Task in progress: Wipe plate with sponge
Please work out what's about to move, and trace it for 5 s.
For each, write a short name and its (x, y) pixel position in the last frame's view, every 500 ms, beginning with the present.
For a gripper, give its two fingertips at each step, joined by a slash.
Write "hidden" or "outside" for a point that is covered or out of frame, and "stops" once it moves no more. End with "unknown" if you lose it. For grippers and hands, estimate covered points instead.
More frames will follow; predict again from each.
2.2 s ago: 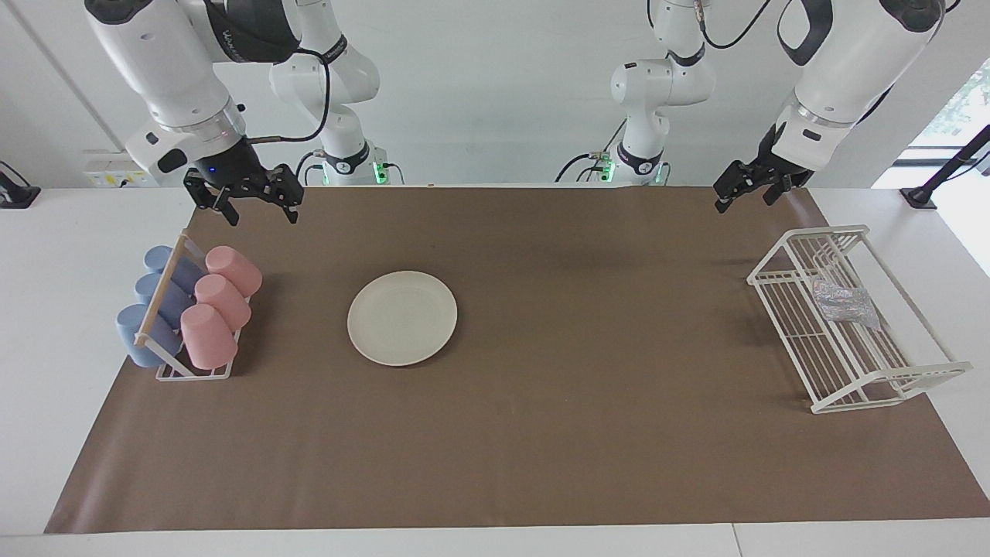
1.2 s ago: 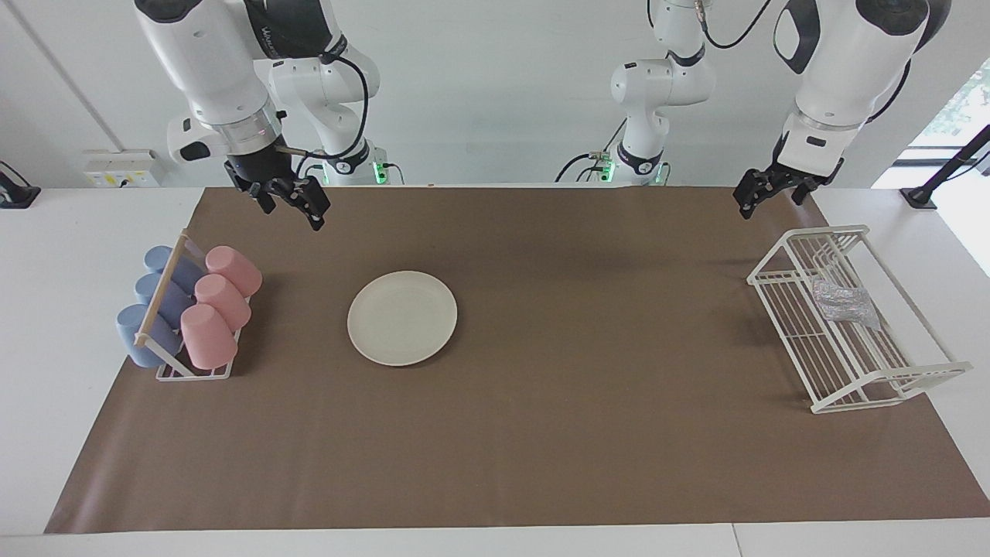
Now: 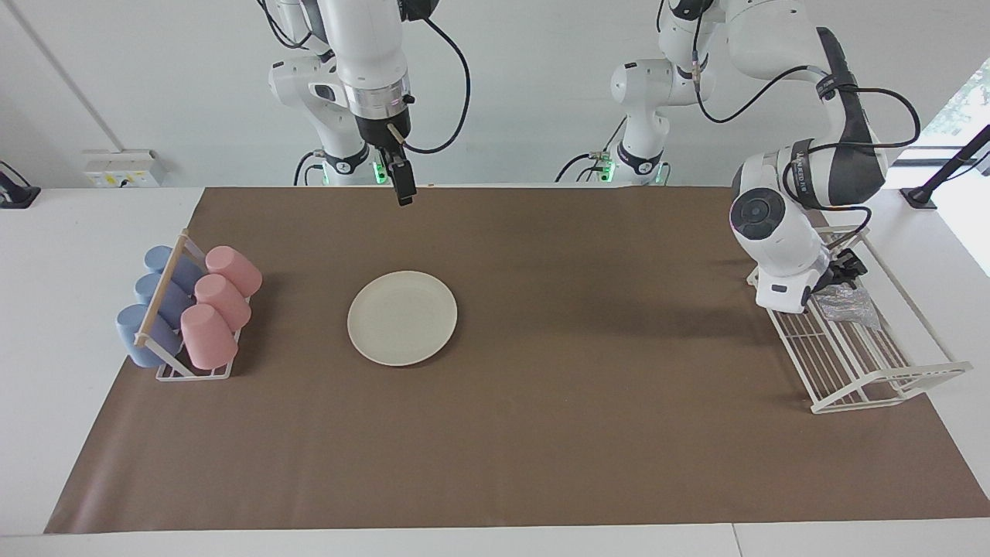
silver sponge: (845, 303) (851, 305) (855, 309) (792, 290) (701, 265) (615, 244) (572, 229) (553, 224) (544, 223) stops
robot's left gripper: (804, 309)/(851, 284) (824, 303)/(831, 299) (830, 301)/(832, 300) (775, 272)/(777, 271) (702, 254)/(703, 253) (627, 229)/(627, 229) (582, 213)/(582, 214) (568, 205)/(568, 206) (563, 203)/(563, 204) stops
robot's right gripper: (387, 168)/(404, 204) (399, 164)/(412, 201) (418, 161)/(429, 198) (460, 179)/(471, 217) (464, 182)/(474, 221) (482, 182)/(489, 220) (504, 194)/(516, 227) (512, 209)/(527, 243) (530, 204)/(545, 237) (536, 216)/(544, 231) (541, 221)/(543, 225)

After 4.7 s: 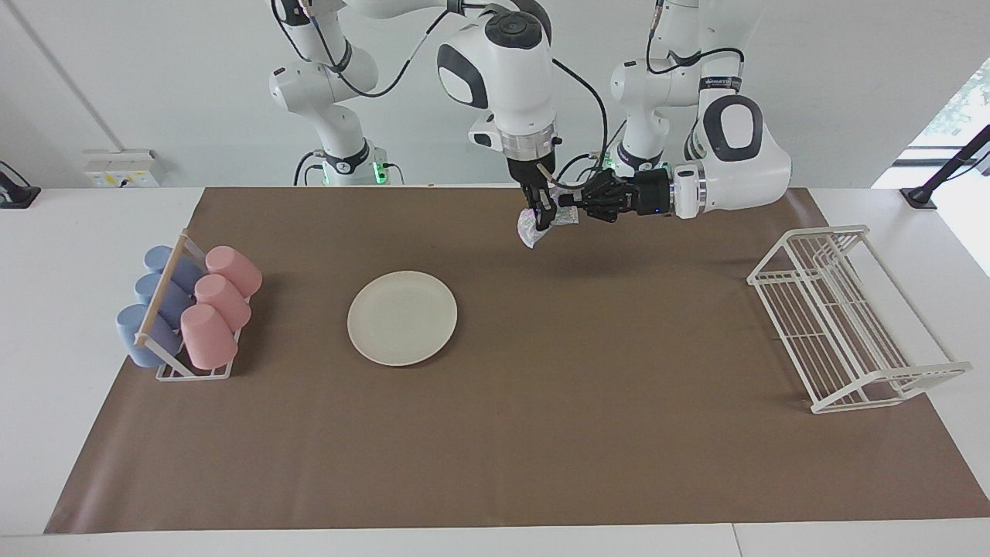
silver sponge: (544, 221) (542, 221) (468, 271) (441, 290) (437, 295) (410, 305) (401, 308) (414, 304) (402, 307) (385, 312) (433, 298)
robot's left gripper: (561, 201)/(561, 202) (560, 196)/(561, 204) (565, 183)/(569, 212) (582, 194)/(591, 220) (619, 200)/(642, 221) (654, 210)/(688, 226) (662, 212)/(698, 227) stops
robot's right gripper: (540, 219)/(543, 226) (539, 223)/(540, 226) (477, 271)/(479, 275) (433, 299)/(435, 302) (429, 302)/(431, 305) (385, 317)/(387, 321) (390, 316)/(392, 319) (427, 304)/(429, 307) (385, 319)/(388, 322) (385, 319)/(387, 322) (429, 305)/(431, 308)

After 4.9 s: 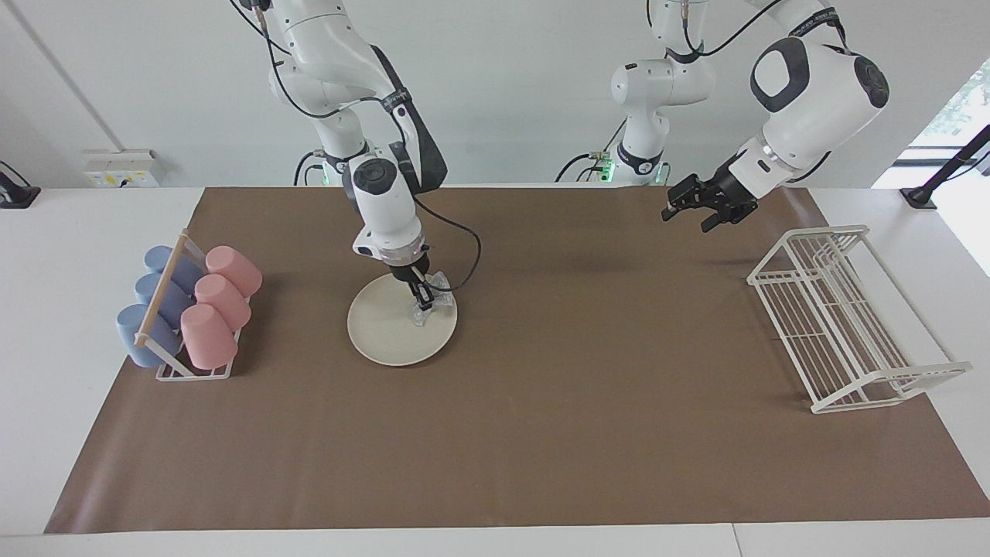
silver sponge: (432, 299) (446, 296) (475, 256) (503, 222) (515, 210) (515, 211) (515, 212) (517, 214) (527, 220) (549, 230) (595, 243)
robot's left gripper: (666, 217)/(702, 228) (667, 218)/(704, 228) (659, 215)/(692, 227) (622, 198)/(641, 221) (583, 180)/(590, 211) (540, 178)/(552, 208) (532, 182)/(541, 205) (529, 192)/(530, 193) (530, 192)/(530, 194) (559, 209)/(560, 210) (619, 232)/(620, 233)
robot's right gripper: (427, 305)/(429, 309) (444, 304)/(445, 307) (464, 275)/(465, 278) (509, 213)/(511, 217) (510, 217)/(511, 221) (510, 216)/(512, 220) (510, 216)/(512, 220) (510, 217)/(512, 221) (496, 210)/(504, 227) (394, 204)/(429, 230) (321, 191)/(370, 206)

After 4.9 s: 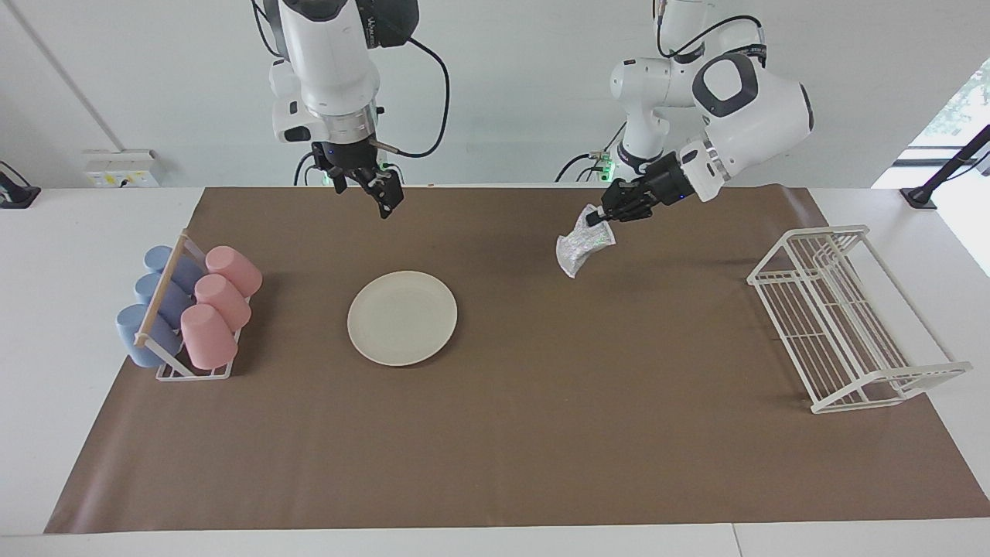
silver sponge: (583, 243) (701, 247) (796, 253) (848, 269) (858, 286) (854, 295) (851, 303) stops
robot's left gripper: (613, 231)/(614, 231) (699, 233)/(701, 233) (787, 227)/(790, 226) (837, 259)/(840, 258) (840, 279)/(843, 278) (832, 284)/(835, 283) (821, 293)/(837, 284) (802, 300)/(847, 276) (782, 300)/(828, 273) (778, 250)/(821, 232) (750, 183)/(796, 174)
robot's right gripper: (325, 189)/(372, 206) (294, 202)/(347, 206) (247, 213)/(302, 211) (214, 220)/(271, 218) (205, 221)/(262, 219) stops

